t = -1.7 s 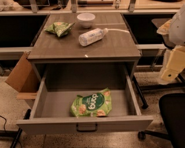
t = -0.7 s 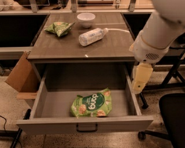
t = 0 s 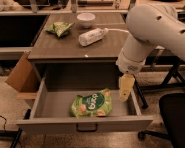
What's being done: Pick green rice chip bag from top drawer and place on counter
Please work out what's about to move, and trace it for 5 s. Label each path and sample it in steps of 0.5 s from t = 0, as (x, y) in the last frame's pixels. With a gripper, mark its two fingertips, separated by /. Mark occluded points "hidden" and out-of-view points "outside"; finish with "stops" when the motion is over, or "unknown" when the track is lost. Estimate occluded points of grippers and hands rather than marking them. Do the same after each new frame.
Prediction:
robot gripper with yellow fingers: (123, 100)/(120, 85) (112, 100)/(111, 87) (104, 102)/(104, 90) (98, 106)/(99, 93) (95, 110)/(95, 96) (93, 112)/(94, 98) (93, 110)/(93, 101) (93, 105)/(93, 103) (94, 103)/(94, 102) (94, 103)/(94, 102) (94, 105)/(94, 102)

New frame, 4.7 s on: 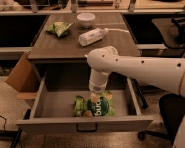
green Dang rice chip bag: (94, 106) (94, 106) (94, 106) (94, 106) (94, 106) (94, 106) (94, 107) (94, 108) (94, 108) (96, 106) (97, 103)
robot gripper with yellow fingers: (95, 103)/(95, 102) (94, 106)/(94, 102) (93, 109)/(93, 102) (91, 113)/(93, 102) (90, 117)/(92, 102) (91, 118)/(92, 104) (91, 119)/(93, 104) (91, 119)/(93, 105) (92, 118)/(93, 105) (94, 107)/(95, 103) (97, 100)/(97, 99)

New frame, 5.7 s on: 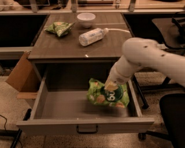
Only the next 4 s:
green Dang rice chip bag: (108, 94) (117, 86) (123, 80) (125, 64) (125, 44) (117, 29) (110, 23) (109, 31) (112, 44)
robot gripper with yellow fingers: (106, 90)/(106, 88) (116, 81)/(115, 79) (122, 75)/(121, 73) (126, 60)/(126, 58) (128, 38)/(128, 35) (121, 23)/(121, 21) (112, 17)/(111, 15) (109, 23)/(108, 20) (108, 31)/(107, 26)

